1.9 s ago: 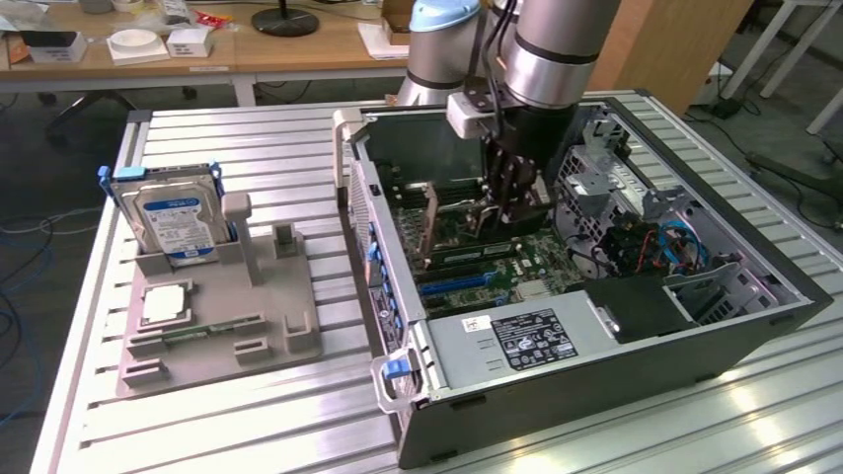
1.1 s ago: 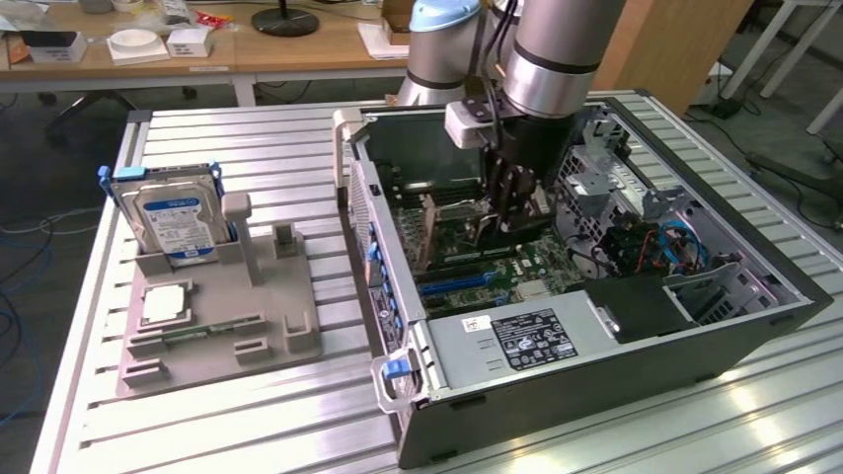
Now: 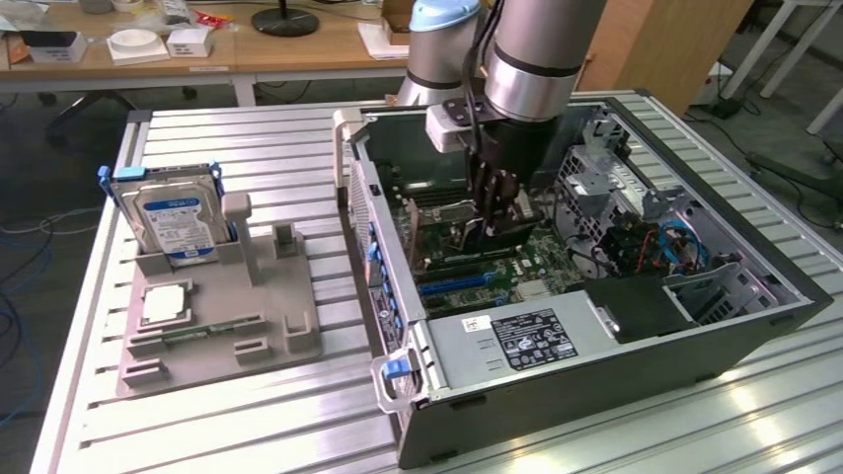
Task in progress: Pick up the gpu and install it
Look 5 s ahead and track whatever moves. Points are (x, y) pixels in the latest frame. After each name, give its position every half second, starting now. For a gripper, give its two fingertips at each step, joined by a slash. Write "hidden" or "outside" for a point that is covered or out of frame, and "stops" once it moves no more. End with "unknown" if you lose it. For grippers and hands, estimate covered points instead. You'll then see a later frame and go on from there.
graphics card: (470, 232) (469, 237) (466, 241) (463, 245) (461, 248) (459, 250) (458, 252) (456, 253) stops
gripper: (478, 233)/(484, 244) (478, 239)/(483, 249) (477, 243)/(482, 254) (473, 246)/(478, 256) (472, 248)/(477, 258) (471, 250)/(476, 261) (467, 252)/(472, 262) stops

